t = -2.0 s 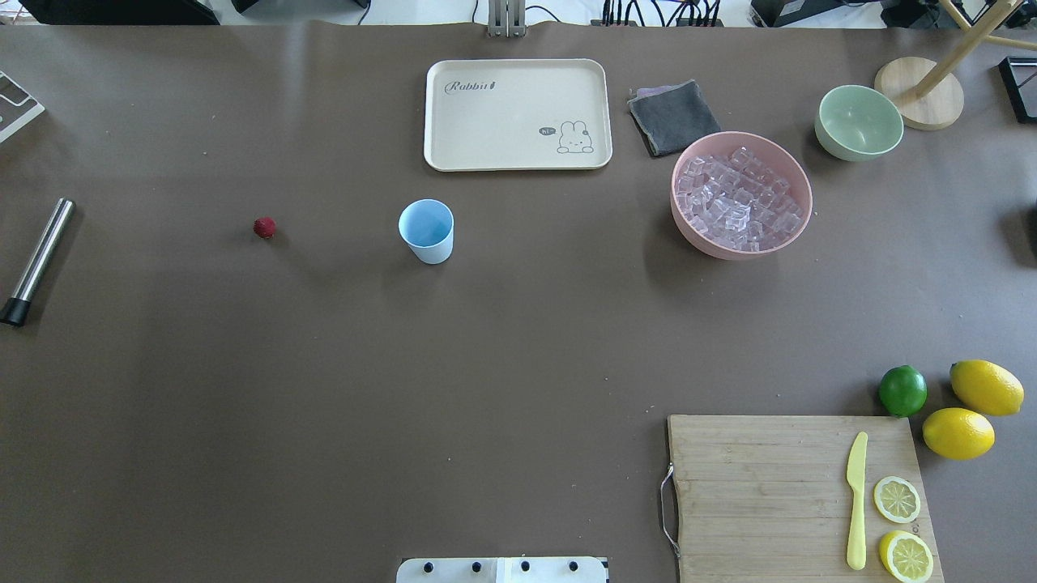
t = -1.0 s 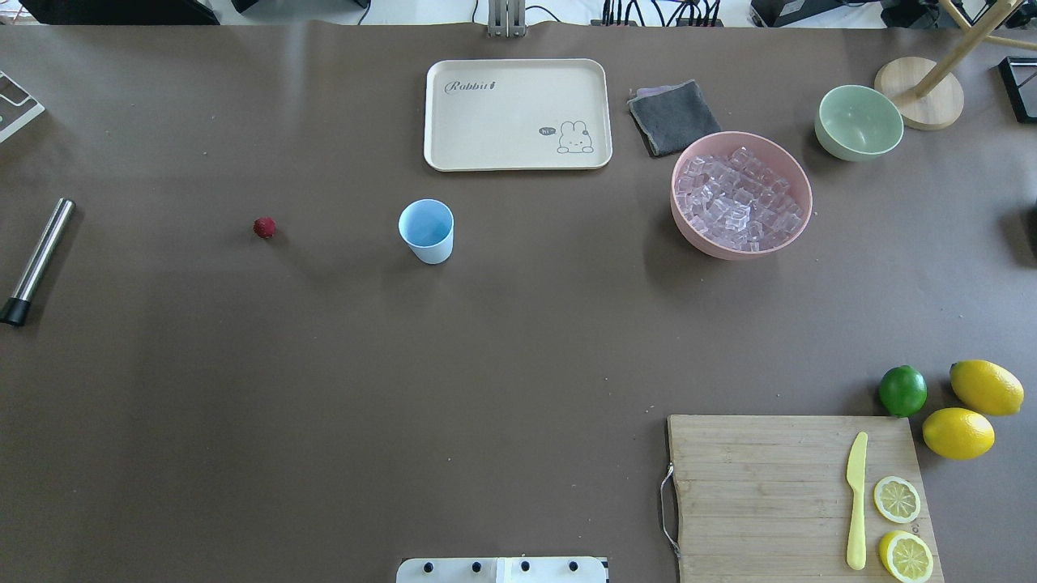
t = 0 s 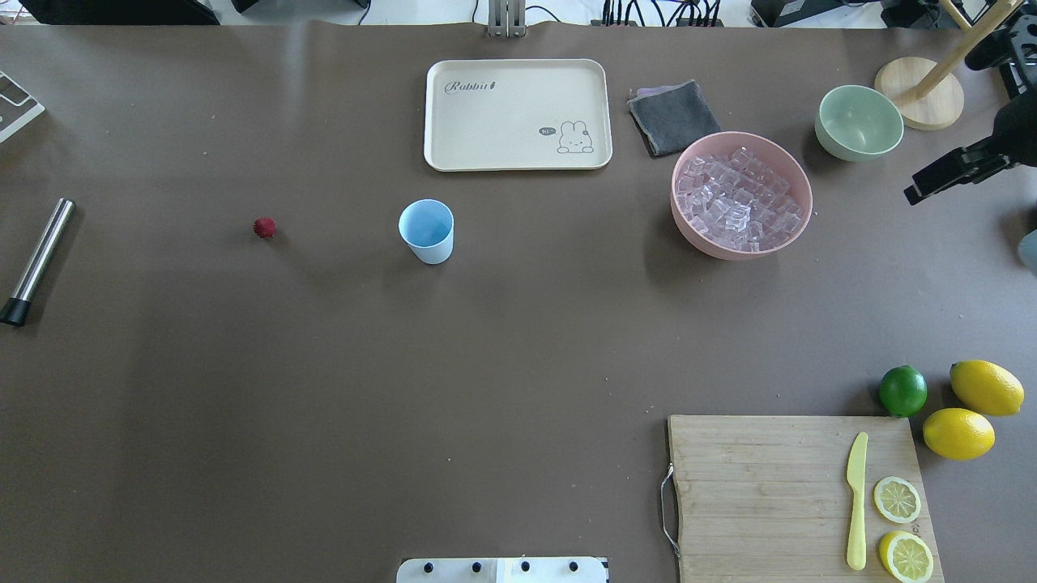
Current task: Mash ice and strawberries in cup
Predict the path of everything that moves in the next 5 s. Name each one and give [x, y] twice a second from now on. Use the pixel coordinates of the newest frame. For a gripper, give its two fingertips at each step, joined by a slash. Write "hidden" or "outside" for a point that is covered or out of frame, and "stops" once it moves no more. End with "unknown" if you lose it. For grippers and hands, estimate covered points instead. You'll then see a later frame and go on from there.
robot's right gripper: [911, 197]/[970, 177] [784, 220]/[837, 190] [752, 213]/[799, 178] [731, 215]/[774, 178] [732, 216]/[768, 176] [717, 203]/[749, 164] [712, 206]/[738, 175] [713, 212]/[735, 186] [716, 211]/[731, 196] [716, 209]/[726, 200] [713, 191]/[723, 183]

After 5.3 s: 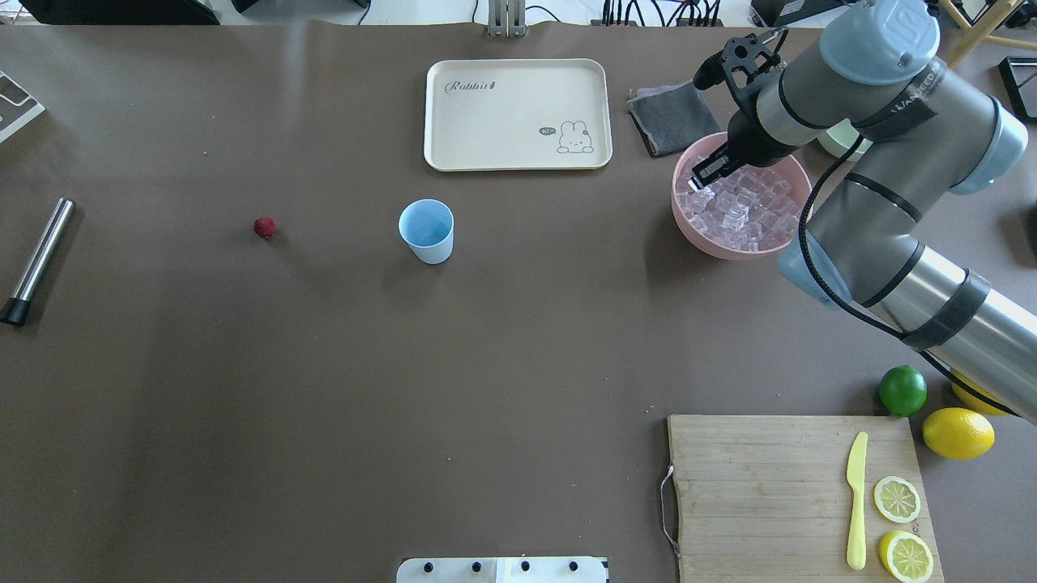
clear ice cube: [695, 185] [585, 214] [481, 222] hidden hidden hidden hidden [431, 236] stops
robot's right gripper: [694, 183]/[706, 176] [584, 208]/[597, 203] [482, 215]/[497, 211] [432, 214]/[448, 211] [419, 215]/[434, 212] [410, 218]/[434, 213] [458, 237]/[516, 215] [603, 217]/[656, 192] [686, 217]/[738, 193] [713, 212]/[759, 189] [719, 208]/[748, 194]

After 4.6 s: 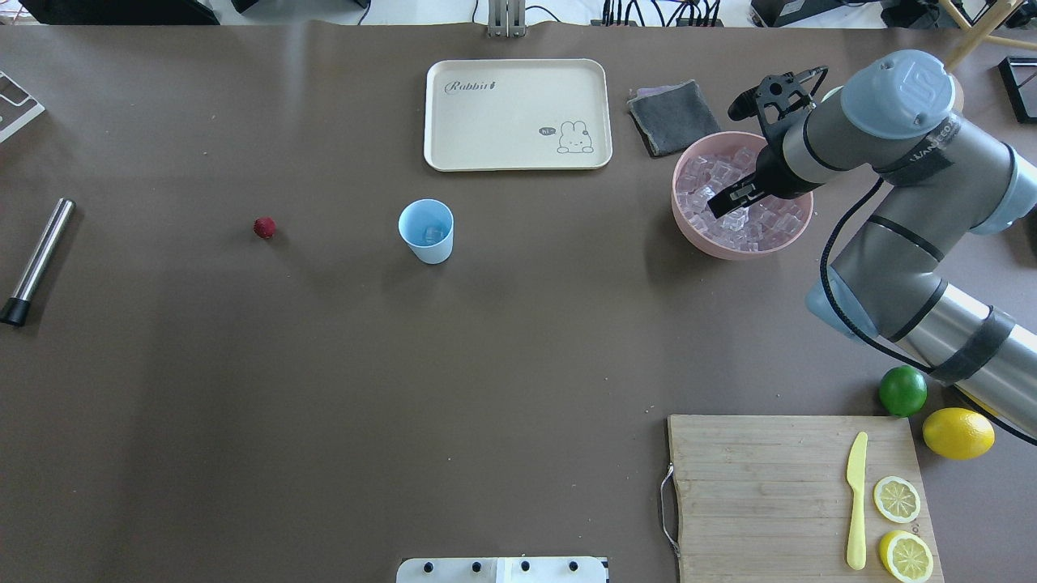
robot's right gripper: [715, 211]/[759, 189] [719, 208]/[747, 195] [722, 213]/[746, 201] [726, 216]/[747, 206] [729, 217]/[740, 212] [732, 207]/[732, 207] [734, 201]/[734, 201] [728, 199]/[738, 197] [720, 192]/[772, 182] [714, 191]/[777, 189] [702, 204]/[759, 206]

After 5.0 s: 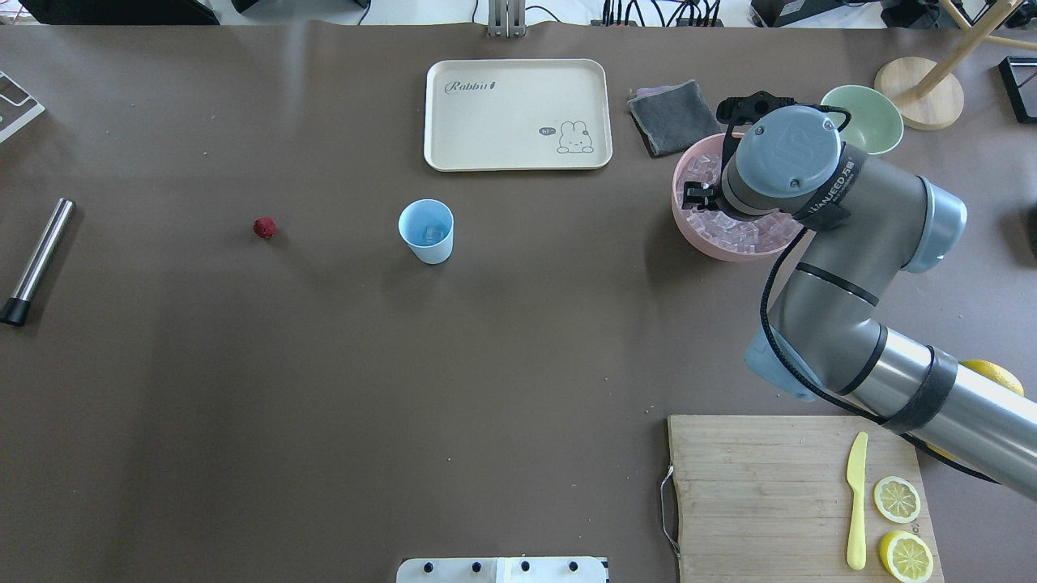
clear ice cube: [729, 217] [729, 217] [729, 217] hidden hidden hidden hidden [528, 188] hidden hidden hidden
robot's right gripper: [702, 205]/[758, 206] [716, 204]/[753, 208] [717, 202]/[747, 208] [721, 210]/[745, 214] [720, 214]/[740, 217] [720, 207]/[740, 209] [696, 181]/[717, 183] [567, 166]/[588, 168] [447, 183]/[467, 187] [420, 191]/[440, 195] [409, 198]/[446, 202]

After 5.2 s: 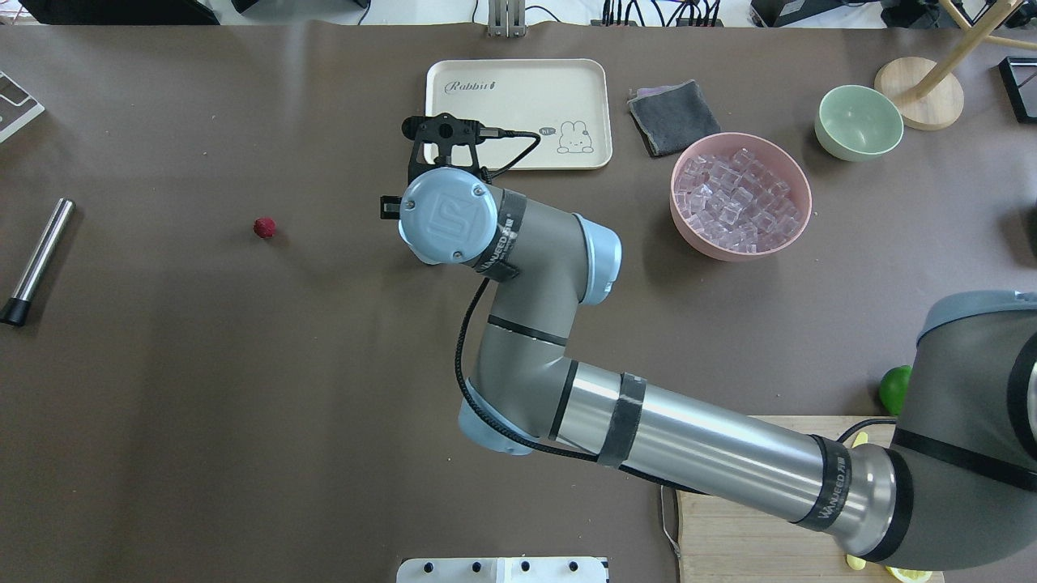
clear ice cube: [724, 227] [724, 227] [724, 227] [724, 227] [724, 227] [724, 227] [723, 225] [721, 218] [715, 197] [662, 179] [536, 176]
robot's right gripper: [416, 203]/[466, 205] [542, 193]/[603, 190] [662, 187]/[718, 177] [716, 191]/[766, 172] [713, 207]/[755, 188] [717, 213]/[750, 198] [721, 216]/[744, 206] [724, 215]/[741, 207] [722, 189]/[737, 183] [687, 174]/[703, 169] [551, 168]/[568, 167]

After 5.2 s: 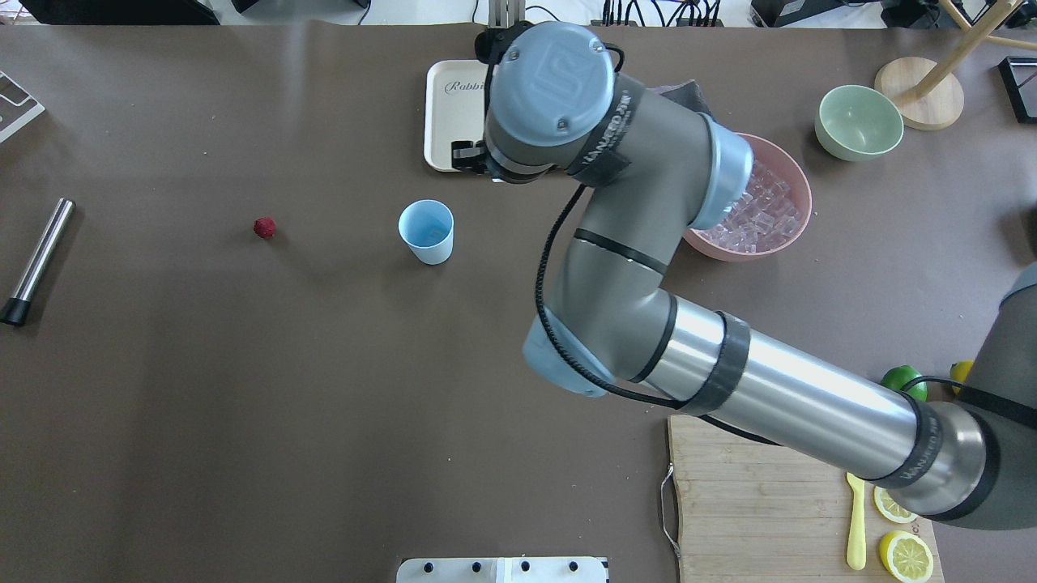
clear ice cube: [494, 175] hidden hidden [423, 233] stops
robot's left gripper: outside outside outside outside outside outside outside outside [89, 107]/[152, 88] [163, 158]/[225, 147] [217, 201]/[276, 199]
robot's right gripper: [497, 169]/[514, 169] [422, 183]/[438, 183] [414, 202]/[432, 202] [419, 202]/[470, 199] [539, 186]/[600, 174] [692, 151]/[749, 132] [858, 102]/[914, 84] outside outside outside outside

